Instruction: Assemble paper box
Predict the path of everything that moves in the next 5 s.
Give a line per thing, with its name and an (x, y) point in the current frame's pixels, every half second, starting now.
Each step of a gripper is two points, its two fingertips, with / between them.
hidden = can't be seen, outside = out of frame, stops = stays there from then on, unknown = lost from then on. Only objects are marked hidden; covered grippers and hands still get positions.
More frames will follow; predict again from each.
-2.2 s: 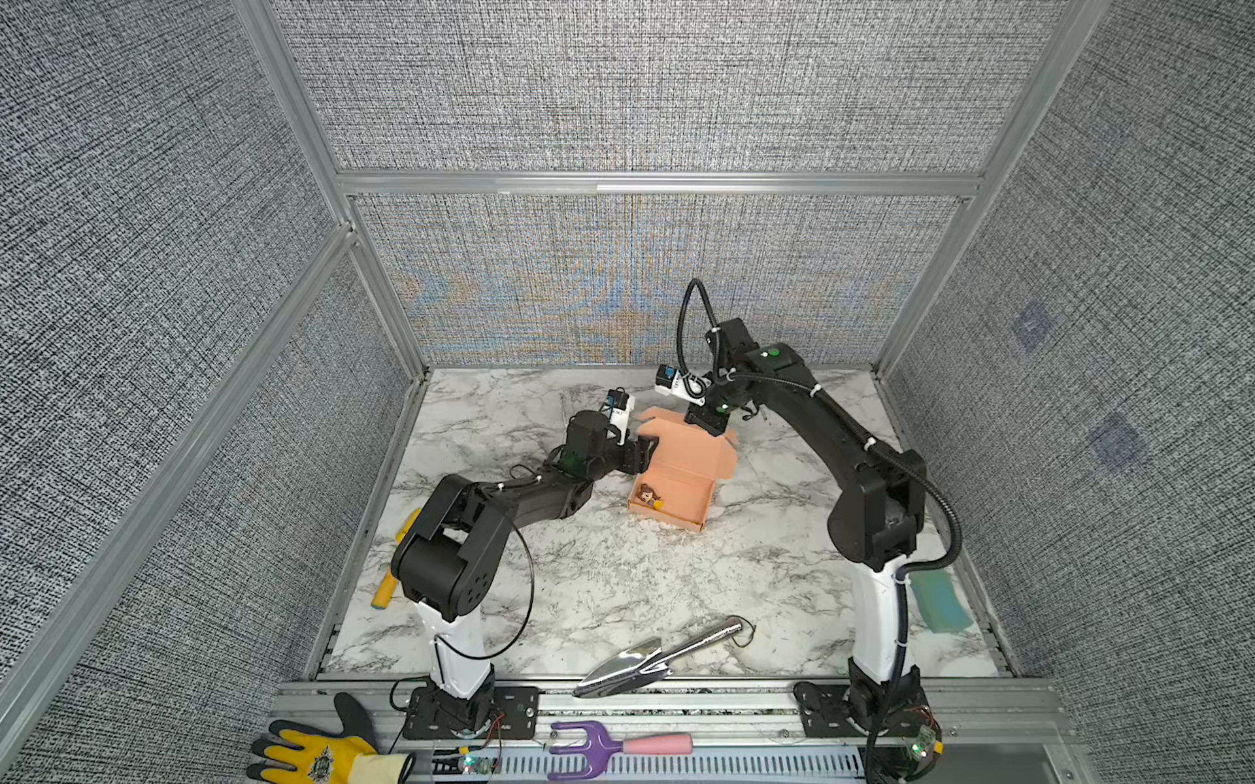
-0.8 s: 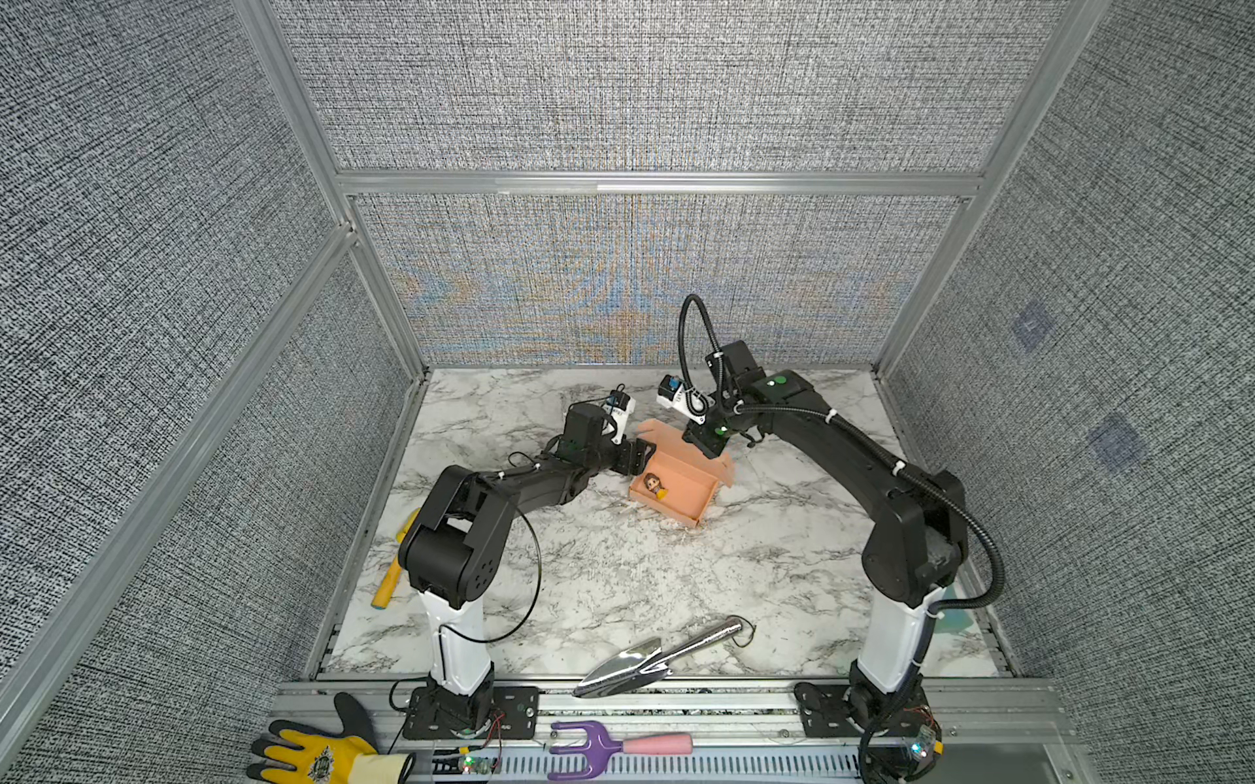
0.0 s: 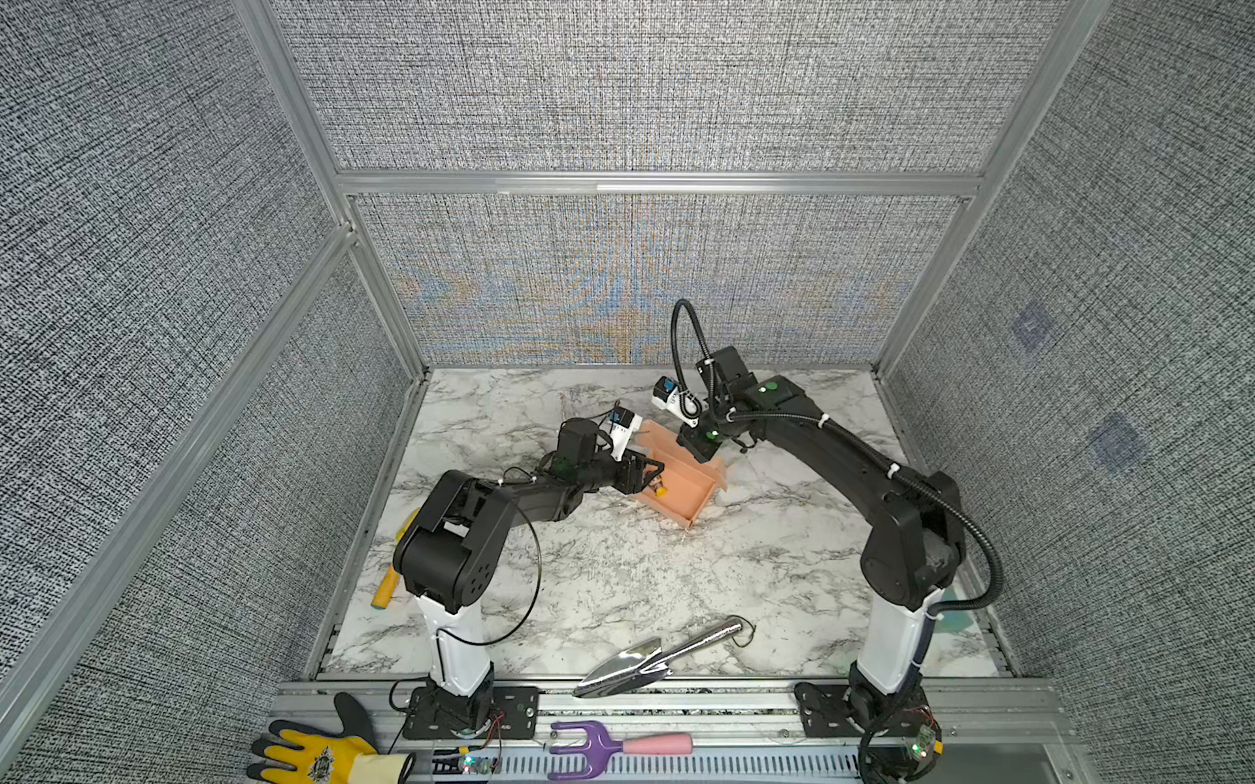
robot's left gripper: (646, 458)/(663, 466) (637, 461)/(659, 473) (613, 436)/(639, 446) (638, 435)/(652, 444) (647, 448)/(648, 448) (645, 452)/(646, 452) (642, 449)/(642, 449) (645, 447)/(645, 447) (646, 450)/(647, 450) (647, 457)/(648, 458) (642, 463)/(643, 463)
robot's right gripper: (680, 441)/(681, 440) (677, 446)/(677, 445) (680, 438)/(680, 438) (684, 432)/(684, 432) (685, 433)/(685, 432) (678, 439)/(687, 429) (762, 427)/(784, 426) (744, 415)/(761, 415) (730, 407)/(746, 406) (738, 406)/(755, 405) (727, 425)/(742, 424)

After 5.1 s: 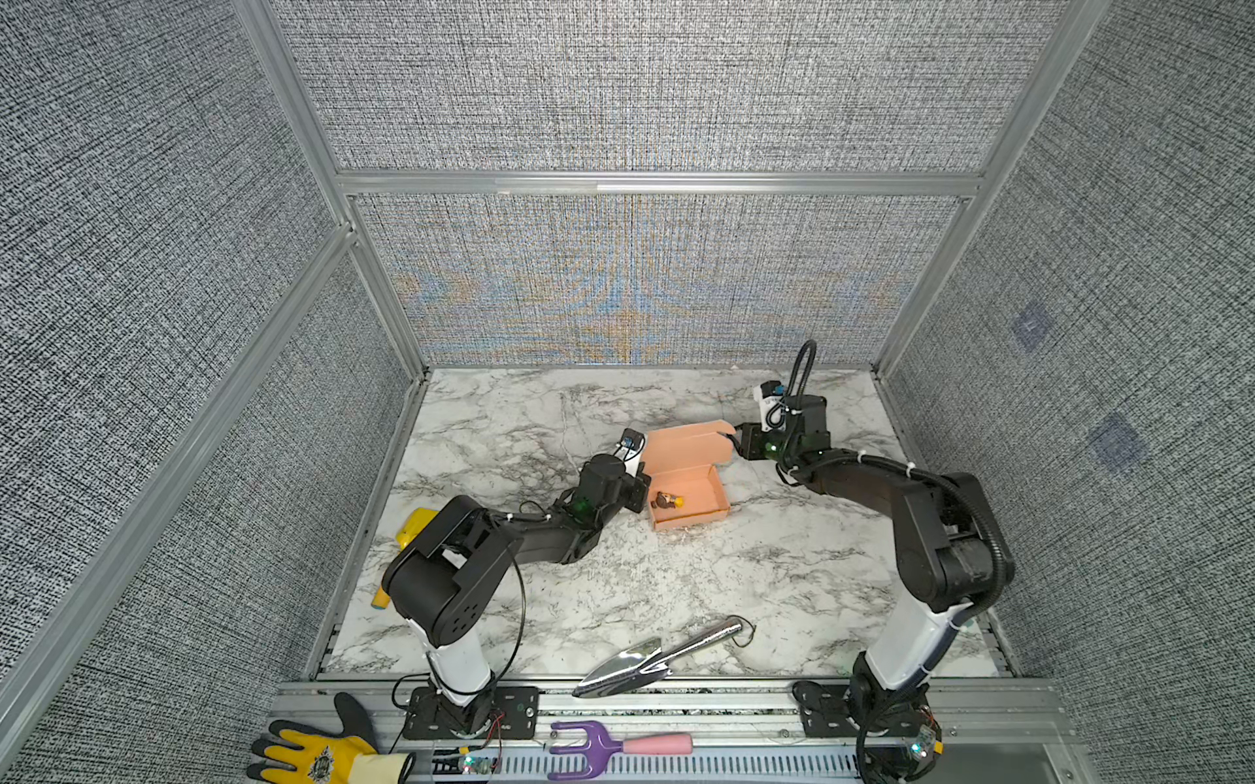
salmon pink paper box: (688, 474) (685, 478) (687, 481) (693, 485) (700, 489) (701, 492) (702, 502) (699, 499) (693, 498) stops
small brown and yellow toy figure: (667, 502) (667, 503) (667, 507) (672, 512) (678, 517) (684, 522) (685, 530) (676, 526) (672, 523) stops
robot's left gripper: (642, 464)/(642, 464) (639, 466)/(640, 466) (642, 469)/(642, 470) (647, 488)/(647, 488) (656, 483)/(656, 483) (653, 486)/(653, 487) (657, 492)/(657, 492) (658, 484)/(658, 484) stops
robot's right gripper: (727, 431)/(743, 431) (722, 446)/(736, 447) (715, 456)/(729, 456) (717, 476)/(731, 475) (723, 477)/(736, 476) (737, 472)/(753, 469) (738, 473)/(759, 468) (726, 473)/(736, 468) (722, 475)/(723, 475) (725, 473)/(728, 472) (726, 483)/(734, 480)

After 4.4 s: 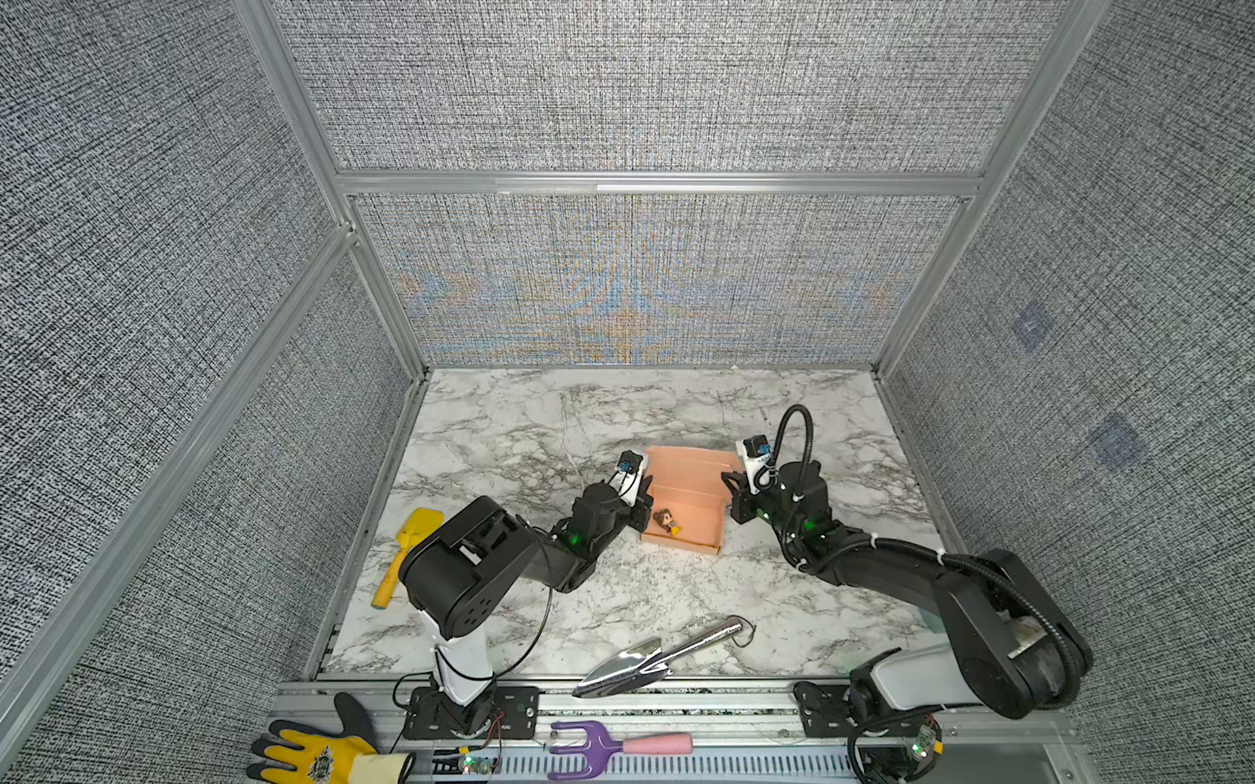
robot's left gripper: (650, 478)/(651, 478) (653, 478)/(653, 478) (653, 476)/(653, 476) (652, 463)/(652, 463) (653, 460)/(654, 460) (659, 471)/(661, 471) (663, 472)/(664, 473) (666, 471)/(667, 471) (670, 474)/(673, 474) (674, 482)/(674, 482) (672, 496)/(673, 496)
robot's right gripper: (725, 474)/(725, 473) (727, 482)/(731, 480) (731, 483)/(732, 483) (727, 468)/(727, 468) (729, 460)/(730, 460) (738, 475)/(739, 475) (740, 477)/(741, 477) (741, 477)/(741, 477) (743, 481)/(744, 481) (745, 485)/(745, 485) (745, 496)/(746, 496)

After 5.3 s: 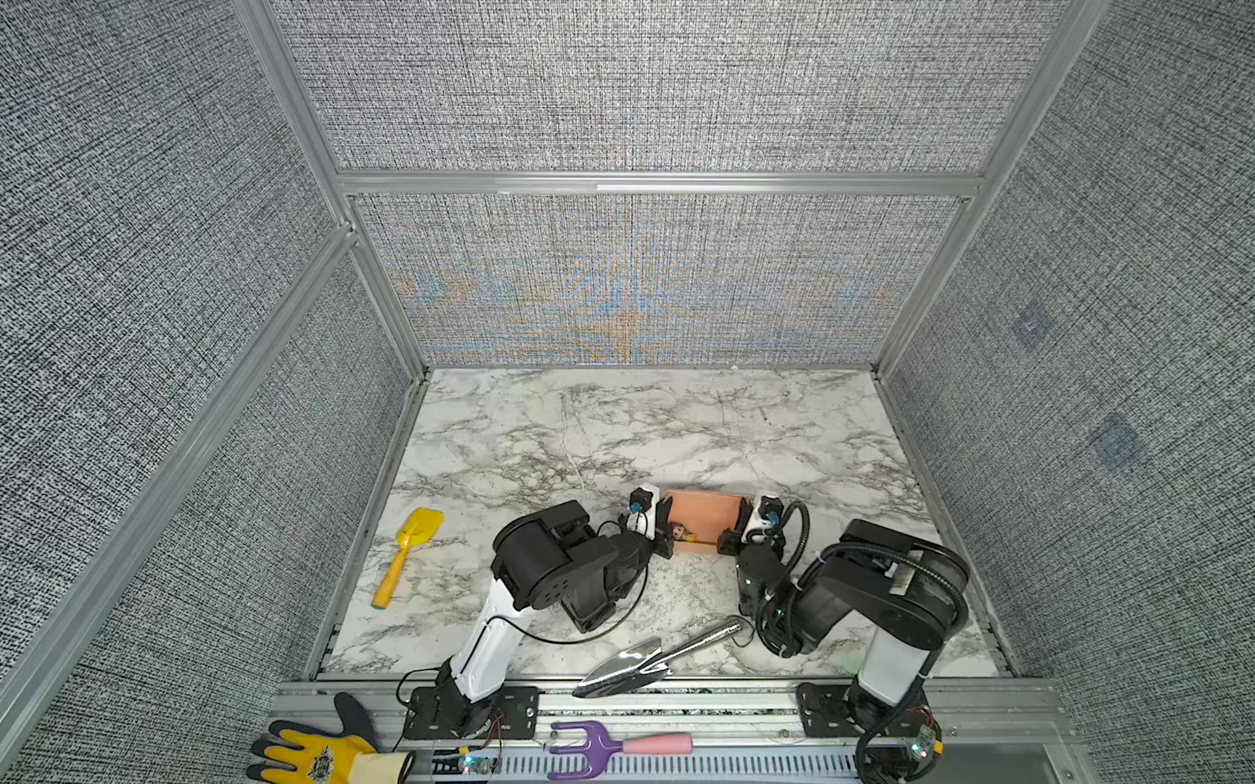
robot's left gripper: (671, 500)/(672, 501) (666, 510)/(677, 515) (650, 518)/(674, 533) (629, 522)/(652, 537) (607, 463)/(633, 469) (633, 473)/(658, 482) (652, 497)/(674, 508) stops
robot's right gripper: (743, 502)/(744, 502) (737, 502)/(737, 502) (732, 503)/(733, 503) (731, 503)/(731, 503) (724, 504)/(725, 504) (720, 510)/(721, 510) (720, 520)/(722, 520) (708, 537)/(738, 531) (705, 543)/(733, 535) (719, 552)/(750, 548) (712, 528)/(743, 526)

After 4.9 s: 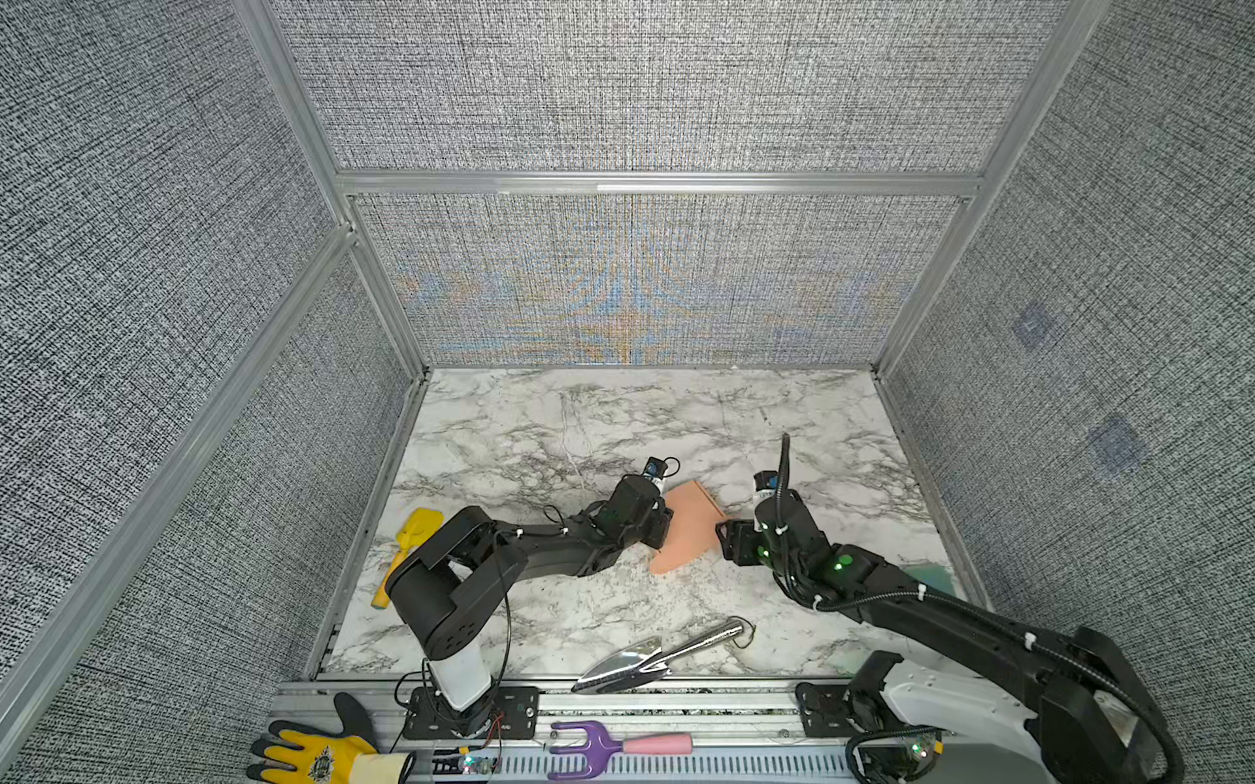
robot's left gripper: (653, 506)/(672, 515) (654, 508)/(673, 517) (656, 504)/(676, 513) (646, 485)/(671, 494) (620, 539)/(646, 541) (641, 543)/(661, 542) (638, 535)/(657, 536) (638, 540)/(659, 541) (616, 522)/(647, 523) (591, 513)/(624, 511) (572, 527)/(603, 522)
robot's right gripper: (717, 528)/(748, 527) (704, 524)/(732, 521) (700, 529)/(726, 525) (694, 525)/(718, 522) (694, 527)/(718, 524) (690, 528)/(713, 525) (691, 534)/(712, 533) (695, 549)/(716, 548) (694, 526)/(725, 519) (672, 567)/(698, 539) (668, 582)/(685, 549)

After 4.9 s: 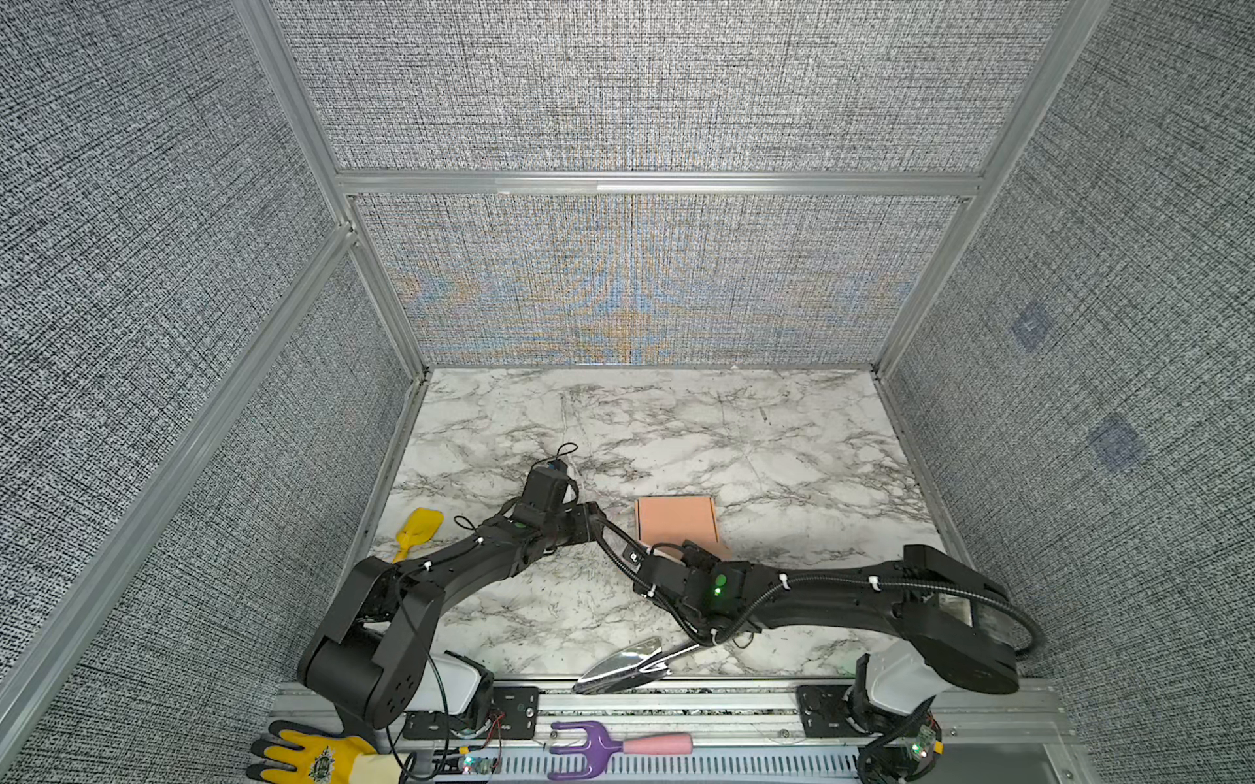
robot's left gripper: (573, 524)/(605, 519) (575, 528)/(605, 522) (576, 529)/(607, 523) (583, 528)/(612, 523) (587, 511)/(617, 507) (611, 515)/(641, 515) (624, 531)/(652, 531) (632, 538)/(657, 539) stops
robot's right gripper: (668, 582)/(686, 550) (667, 568)/(680, 537) (672, 547)/(675, 539) (668, 551)/(675, 535) (692, 515)/(723, 496) (720, 522)/(752, 522) (714, 547)/(740, 548) (709, 549)/(726, 550) stops

